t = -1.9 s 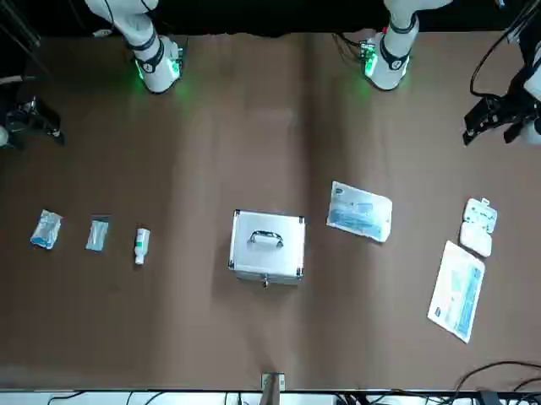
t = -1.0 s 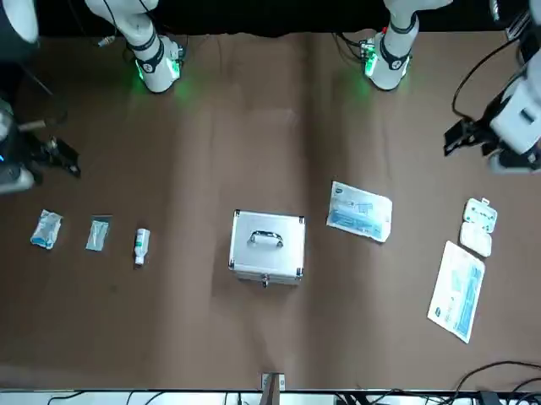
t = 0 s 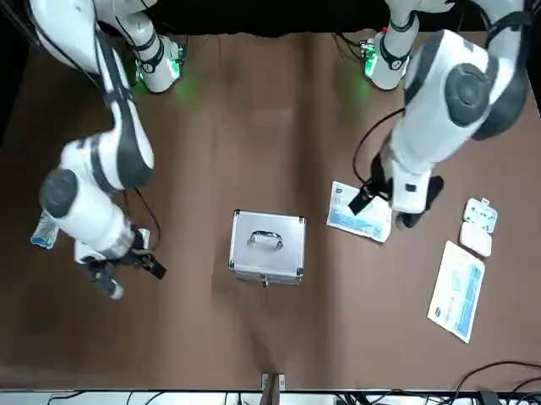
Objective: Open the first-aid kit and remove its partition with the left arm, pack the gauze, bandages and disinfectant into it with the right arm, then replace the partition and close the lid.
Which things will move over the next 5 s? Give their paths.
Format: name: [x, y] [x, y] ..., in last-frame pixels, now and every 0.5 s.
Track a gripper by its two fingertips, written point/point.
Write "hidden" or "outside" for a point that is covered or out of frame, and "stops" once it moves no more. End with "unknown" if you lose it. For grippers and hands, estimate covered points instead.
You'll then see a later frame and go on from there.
left gripper: [161, 278]/[165, 273] [181, 295]/[188, 287] [201, 308]/[209, 297] [221, 294]/[223, 281] [232, 284]/[229, 264] [236, 280]/[230, 255] [238, 278]/[232, 255] stops
right gripper: [351, 211]/[355, 215] [314, 221]/[320, 225] [283, 226]/[290, 229] [281, 234]/[288, 235] [277, 237]/[284, 238] [273, 240]/[280, 242] [270, 241]/[277, 243] stops

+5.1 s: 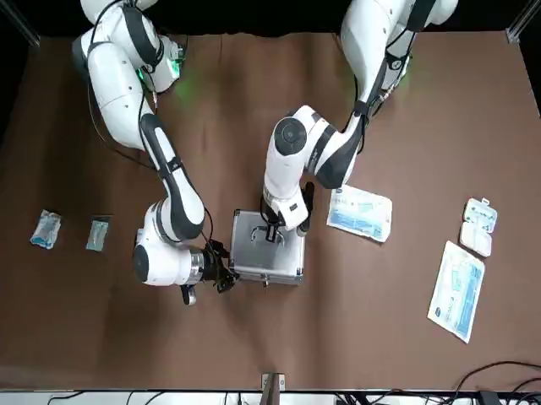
silver first-aid kit case: [267, 247] [267, 246] [267, 244] [266, 243] [266, 241] [266, 239] [266, 239] [267, 237] stops
right gripper: [267, 241]/[274, 242] [266, 240]/[273, 241] [265, 231]/[272, 232] [265, 220]/[271, 222] [264, 212]/[270, 213] [263, 205]/[269, 207] [263, 203]/[269, 205] [262, 201]/[268, 203] [259, 195]/[265, 196] stops

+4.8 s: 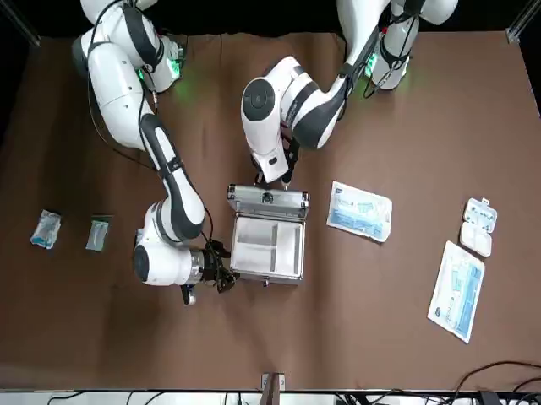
left gripper: [239, 277]/[234, 256] [239, 277]/[234, 256] [239, 277]/[234, 256] [239, 277]/[234, 256] [239, 277]/[234, 256] [237, 279]/[232, 255] [223, 288]/[216, 258] [172, 281]/[161, 254] [119, 267]/[116, 252] [103, 249]/[106, 242] [120, 245]/[122, 237]
right gripper: [258, 193]/[265, 195] [257, 192]/[265, 194] [257, 189]/[265, 191] [261, 183]/[268, 184] [265, 176]/[270, 177] [265, 162]/[270, 163] [266, 140]/[272, 140] [271, 148]/[277, 148] [274, 159]/[280, 161] [269, 171]/[275, 173] [262, 191]/[269, 192]

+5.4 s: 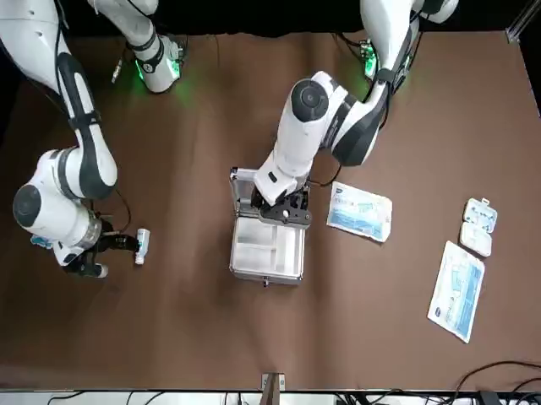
left gripper: [139, 251]/[139, 241] [146, 251]/[147, 242] [153, 251]/[153, 242] [154, 248]/[155, 241] [153, 244]/[155, 237] [152, 242]/[153, 236] [150, 242]/[151, 236] [147, 242]/[148, 235] stops
right gripper: [258, 212]/[266, 213] [264, 228]/[272, 229] [271, 244]/[278, 245] stops

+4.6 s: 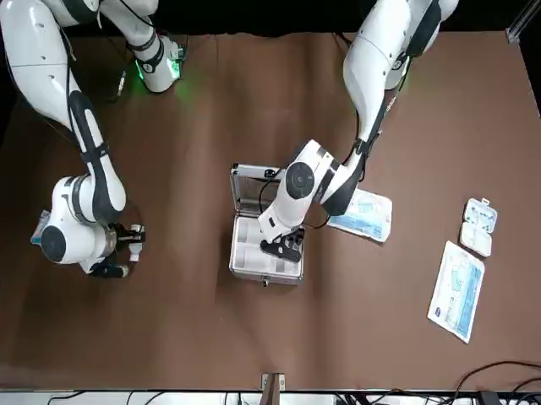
white partition tray: [267, 246] [267, 246] [267, 246] [267, 246] [267, 246] [267, 244] [267, 242] [264, 236] [275, 230] [322, 249] [354, 279]
small white disinfectant bottle: [136, 243] [136, 243] [136, 243] [136, 243] [137, 243] [137, 243] [137, 243] [139, 245] [155, 249] [174, 248] [205, 244]
left gripper: [145, 240]/[145, 235] [145, 240]/[145, 235] [145, 240]/[145, 235] [145, 240]/[146, 235] [145, 240]/[146, 235] [145, 240]/[146, 235] [145, 240]/[146, 235] [147, 243]/[148, 237] [164, 249]/[165, 242] [182, 250]/[185, 242] [214, 242]/[216, 235]
right gripper: [270, 248]/[278, 249] [270, 247]/[277, 248] [271, 246]/[276, 246] [271, 245]/[276, 246] [271, 244]/[276, 245] [271, 242]/[276, 243] [271, 240]/[276, 241] [270, 232]/[274, 232] [281, 224]/[286, 224] [329, 236]/[333, 237] [359, 265]/[364, 266]

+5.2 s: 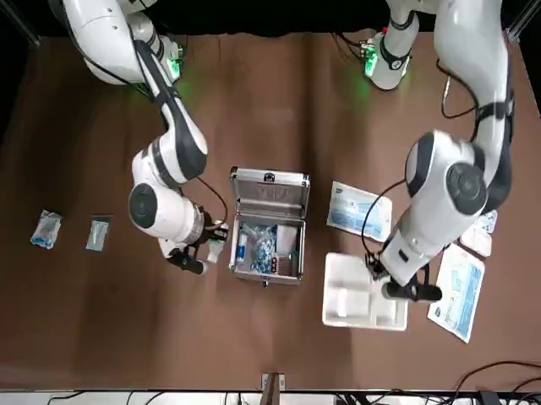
white partition tray: [366, 292] [364, 305] [362, 315] [360, 311] [359, 307] stops
small white disinfectant bottle: [217, 242] [230, 245] [242, 247] [246, 247] [250, 247] stops
left gripper: [227, 239]/[228, 232] [240, 240]/[241, 233] [251, 242]/[252, 235] [247, 243]/[249, 236] [244, 245]/[246, 237] [192, 260]/[195, 252] [130, 265]/[134, 257] [97, 260]/[100, 252] [96, 250]/[99, 241] [100, 243]/[103, 234] [100, 240]/[103, 231]
right gripper: [371, 277]/[375, 278] [367, 291]/[372, 292] [365, 302]/[369, 303] [369, 299]/[375, 300] [373, 295]/[380, 296] [400, 257]/[406, 258] [427, 218]/[432, 220] [441, 200]/[445, 202] [444, 180]/[448, 182] [444, 170]/[448, 172] [441, 170]/[445, 172]

